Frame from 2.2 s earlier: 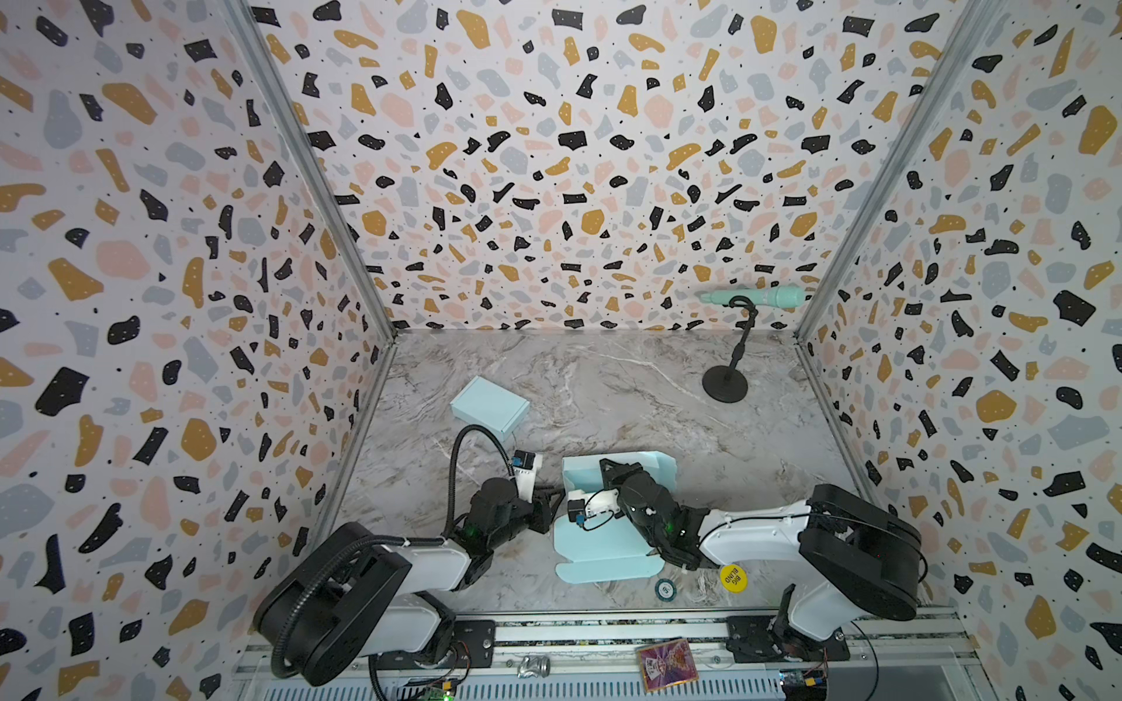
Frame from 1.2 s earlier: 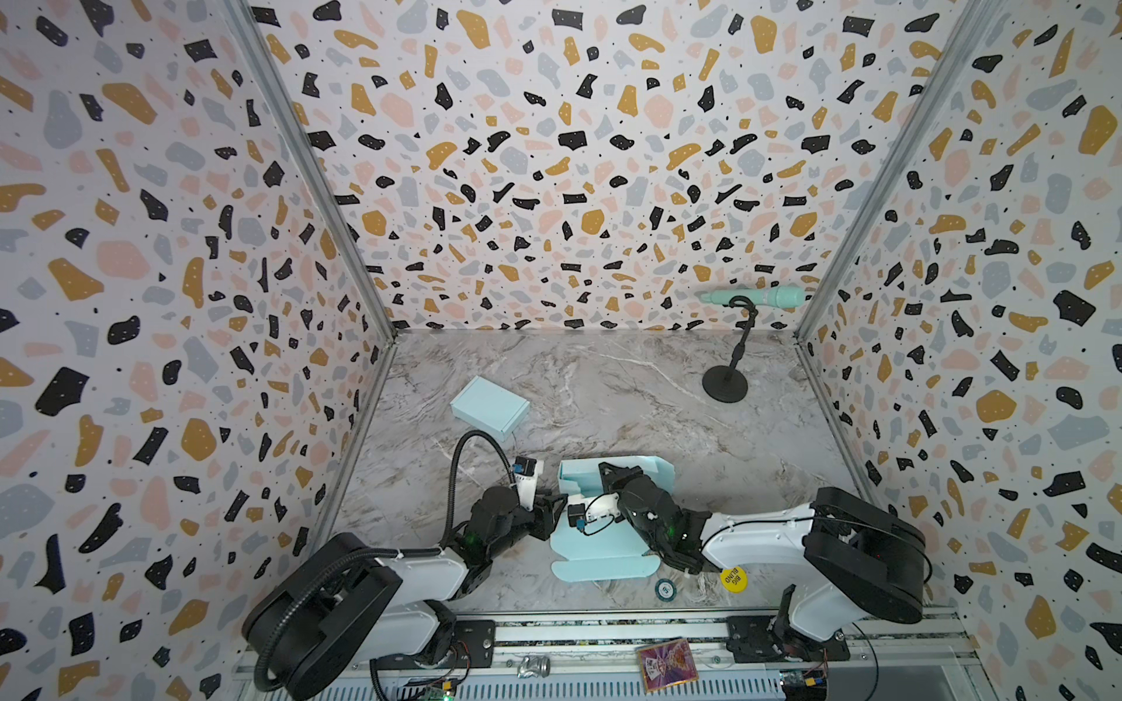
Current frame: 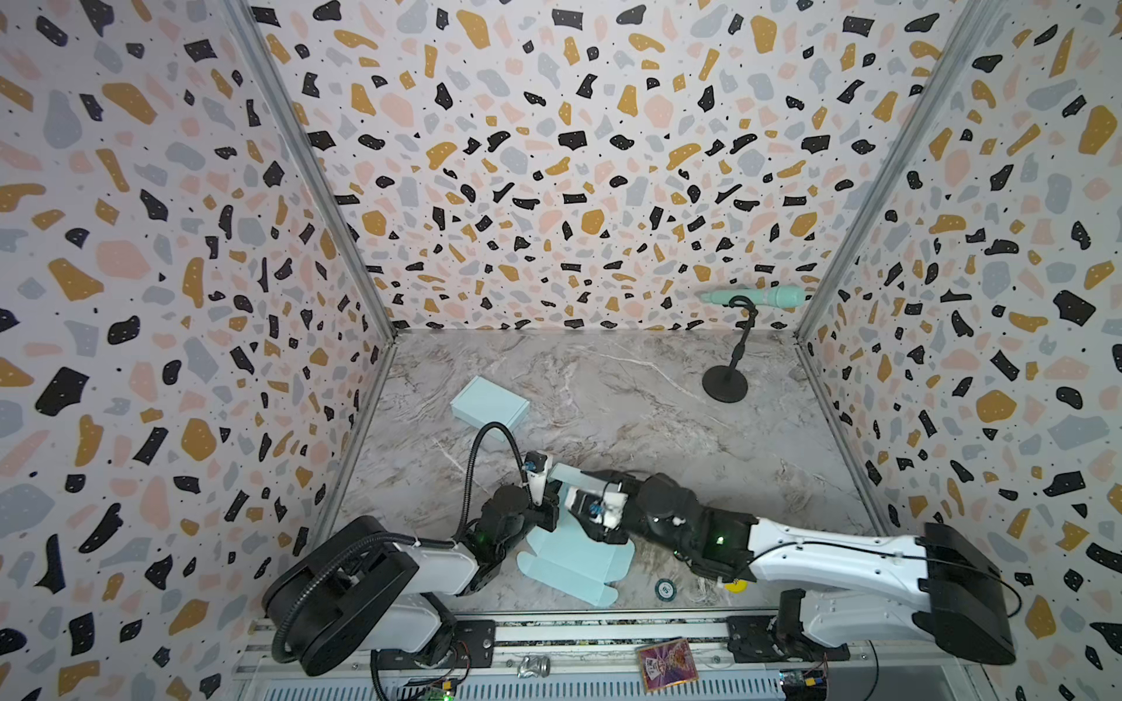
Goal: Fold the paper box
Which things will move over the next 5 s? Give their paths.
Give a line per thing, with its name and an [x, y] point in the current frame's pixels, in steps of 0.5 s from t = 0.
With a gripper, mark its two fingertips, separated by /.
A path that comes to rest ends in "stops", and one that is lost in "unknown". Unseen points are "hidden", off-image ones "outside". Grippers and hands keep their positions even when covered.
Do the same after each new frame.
light blue paper box: [582, 533] [593, 528] [597, 528] [598, 526] [598, 524] [598, 511] [597, 499] [595, 490] [593, 479] stops
robot's left gripper: [558, 480]/[561, 481] [569, 470]/[572, 471] [574, 470]/[576, 471] [567, 477]/[575, 481] [573, 477]/[575, 478] [567, 469]/[569, 470] [563, 463]/[565, 463] [559, 461]/[561, 461] [545, 438]/[548, 438] [555, 439]/[556, 440] [558, 442]/[560, 442]
robot's right gripper: [571, 508]/[583, 473] [595, 448]/[612, 430] [590, 466]/[598, 458] [588, 470]/[594, 464] [586, 470]/[592, 464] [624, 435]/[627, 433] [638, 461]/[638, 461] [624, 454]/[624, 453] [681, 458]/[687, 454] [652, 453]/[657, 446] [638, 447]/[647, 436]

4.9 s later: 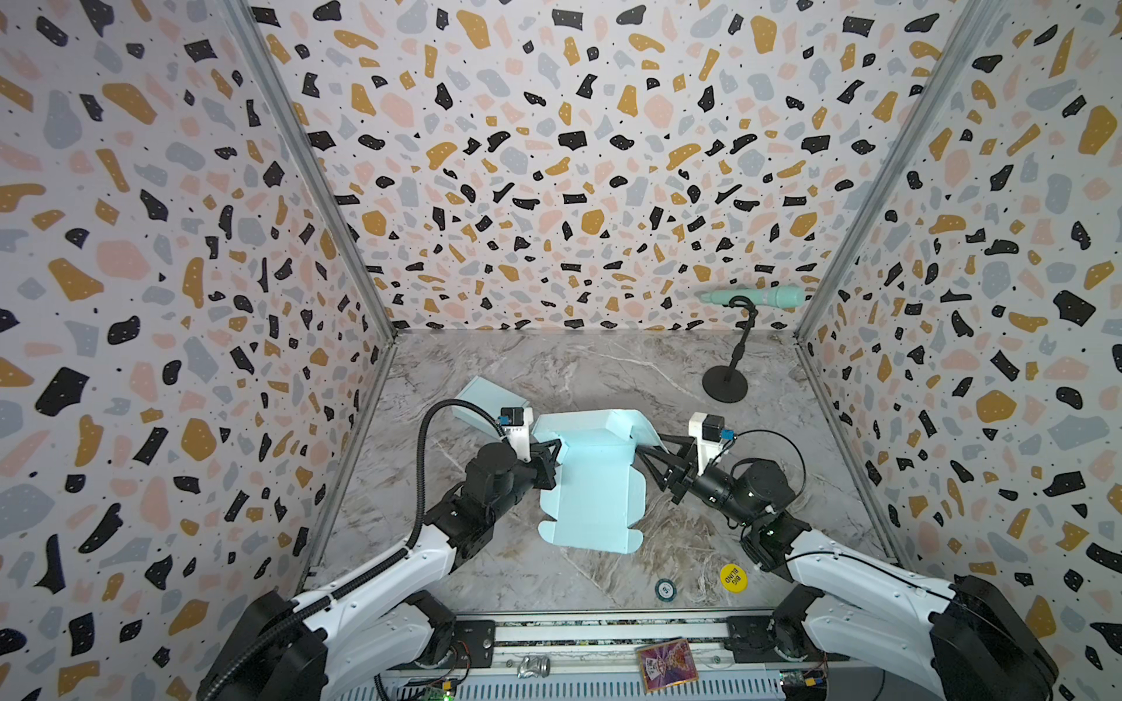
light blue paper box: [594, 478] [588, 482] [583, 488] [582, 492] [576, 491] [577, 491] [583, 494] [585, 494] [588, 495] [593, 496] [600, 498]
robot's left gripper: [558, 442]/[560, 442] [553, 447]/[555, 447] [553, 446]/[555, 447] [558, 453]/[559, 454] [557, 454]/[559, 454] [547, 457]/[549, 457] [551, 465]/[553, 465] [554, 470]/[557, 470] [556, 469]/[558, 469] [563, 465]/[565, 465] [571, 463]/[573, 463]
robot's right gripper: [638, 450]/[647, 438] [652, 466]/[661, 451] [667, 466]/[673, 457] [641, 473]/[644, 466] [617, 475]/[621, 467] [601, 454]/[612, 445] [609, 446]/[617, 442] [618, 444]/[624, 441] [617, 442]/[620, 440] [611, 456]/[631, 447] [634, 432]/[671, 411]

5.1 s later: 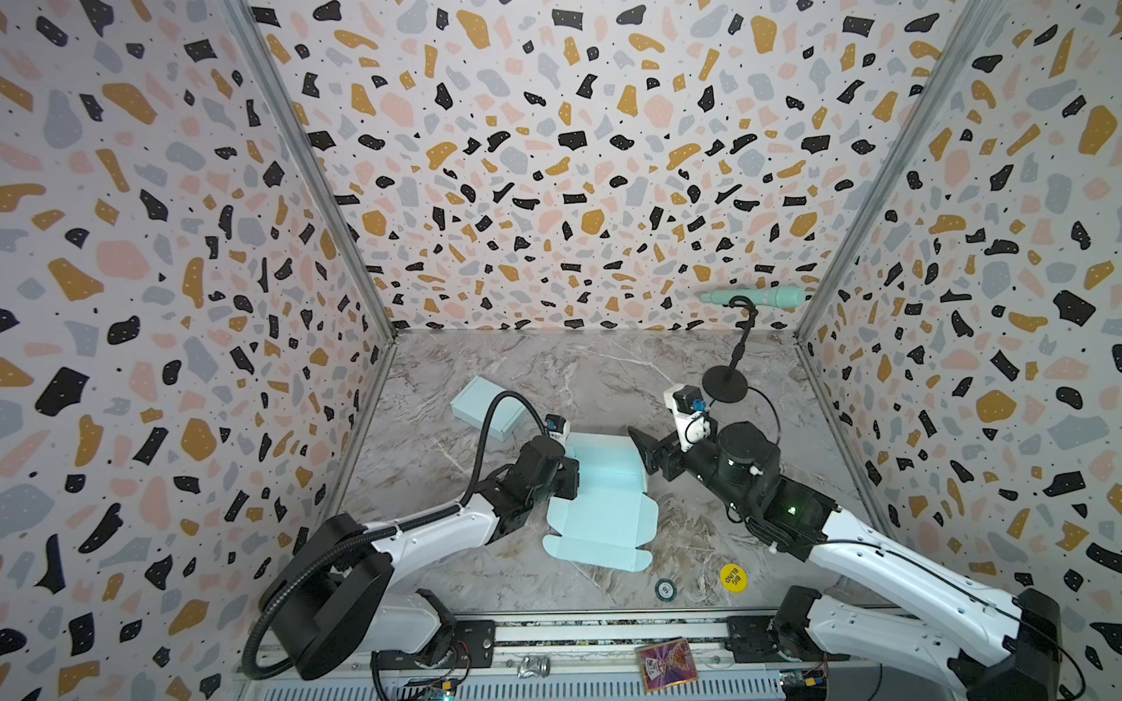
light blue paper box: [601, 498] [598, 505] [595, 512] [601, 504] [599, 495] [595, 491] [591, 492] [586, 479] [580, 463] [603, 457] [618, 453]
robot's left gripper: [572, 462]/[575, 463] [572, 480]/[574, 481] [570, 475]/[575, 477] [559, 467]/[580, 473] [541, 474]/[567, 479] [526, 477]/[551, 480] [521, 482]/[545, 484] [521, 479]/[543, 481] [510, 486]/[541, 485] [525, 467]/[565, 463] [554, 435]/[591, 432]
robot's right gripper: [628, 432]/[663, 409] [601, 470]/[625, 445] [605, 473]/[626, 452] [618, 466]/[640, 450] [615, 461]/[644, 441] [597, 453]/[624, 424] [596, 450]/[616, 421] [591, 445]/[598, 432] [621, 430]/[630, 423] [641, 446]/[652, 440] [635, 469]/[649, 464]

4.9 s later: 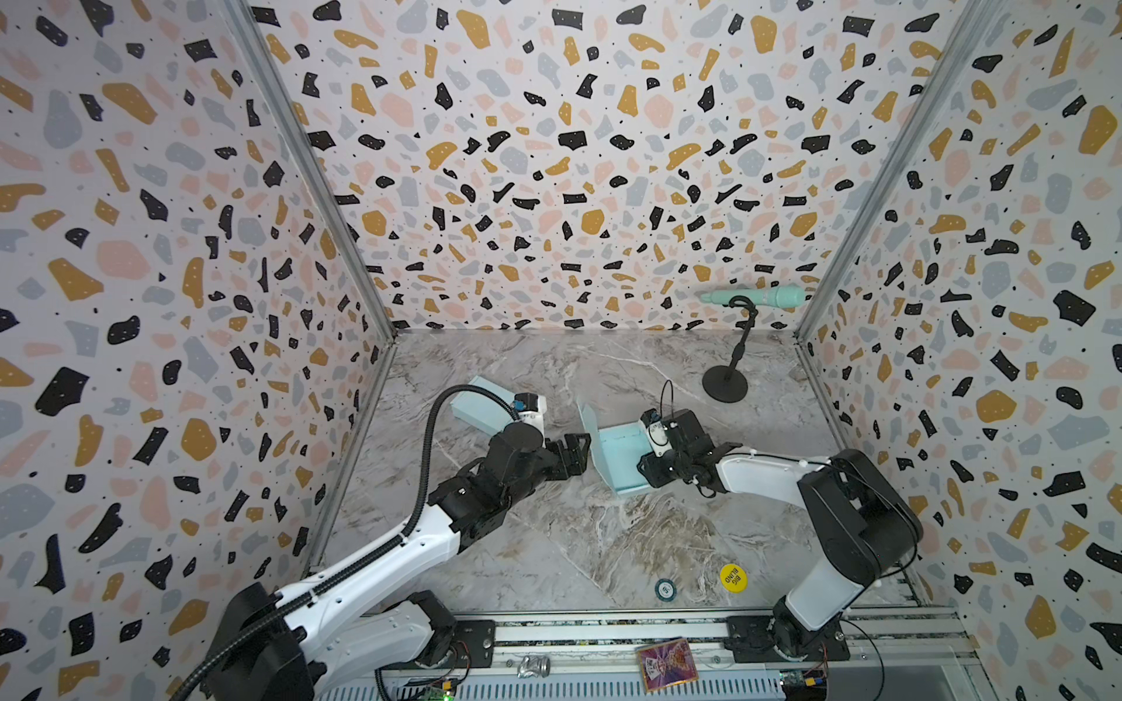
light blue paper box: [621, 452] [608, 455] [595, 457] [596, 456] [606, 457] [610, 463] [606, 465] stops
robot's left gripper: [550, 440]/[588, 437] [557, 435]/[592, 434] [553, 431]/[573, 430] [560, 433]/[571, 435] [573, 434]/[575, 435] [583, 440]/[584, 440] [583, 439]/[584, 440] [549, 433]/[579, 444] [540, 460]/[566, 467] [554, 455]/[565, 459] [560, 457]/[561, 457]
robot's right gripper: [638, 465]/[651, 460] [619, 490]/[633, 484] [602, 506]/[614, 497] [631, 431]/[647, 418] [621, 422]/[630, 401] [624, 422]/[626, 400] [613, 424]/[614, 418] [623, 430]/[623, 429] [632, 439]/[632, 439] stops

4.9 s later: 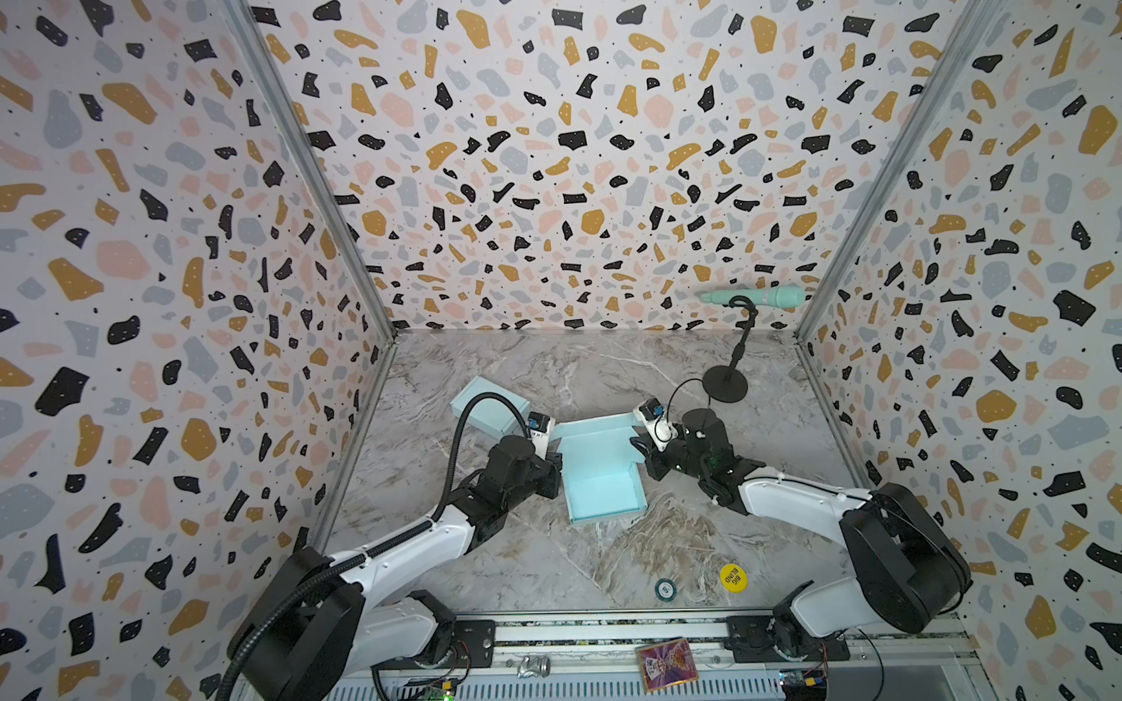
light blue paper box: [600, 468] [596, 457] [599, 450] [603, 464] [609, 478] [618, 474] [623, 471] [626, 474] [628, 476] [624, 477] [626, 486]
robot's left gripper: [561, 457]/[562, 457] [560, 443]/[561, 443] [565, 444]/[567, 444] [569, 455]/[570, 455] [572, 469]/[573, 469] [577, 470]/[579, 470] [587, 469]/[588, 469] [593, 468]/[594, 468] [592, 464]/[593, 464] [587, 464]/[588, 464] [591, 473]/[592, 473]
robot's right gripper: [631, 440]/[632, 439] [621, 432]/[627, 429] [621, 430]/[629, 427] [621, 445]/[633, 441] [625, 463]/[640, 457] [652, 477]/[668, 469] [710, 441]/[725, 444] [669, 438]/[679, 437] [660, 458]/[669, 457] [654, 464]/[662, 463] [662, 475]/[671, 474]

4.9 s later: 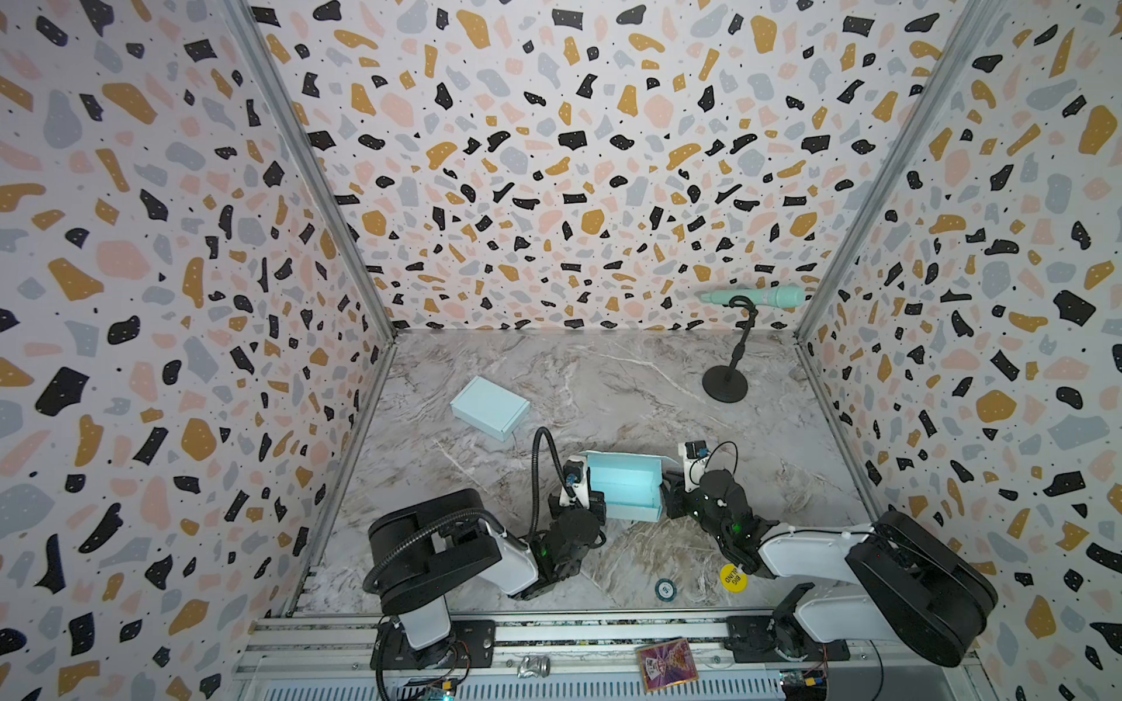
light blue paper box: [624, 485] [631, 489] [636, 492] [643, 508] [642, 516] [639, 519] [636, 520] [638, 522] [634, 518] [625, 509] [621, 504]
robot's left gripper: [589, 471]/[590, 471] [593, 478]/[594, 478] [599, 482]/[600, 482] [595, 496]/[624, 510] [586, 493]/[626, 516] [591, 469]/[624, 480] [590, 489]/[616, 499] [594, 493]/[614, 500] [589, 498]/[608, 504] [579, 491]/[596, 495] [577, 499]/[602, 506]
robot's right gripper: [658, 474]/[665, 473] [717, 448]/[728, 450] [639, 420]/[651, 415] [647, 476]/[657, 471] [640, 490]/[651, 484] [638, 491]/[648, 486] [646, 484]/[670, 476] [654, 531]/[678, 528] [659, 514]/[673, 512] [643, 483]/[658, 479] [640, 502]/[667, 490]

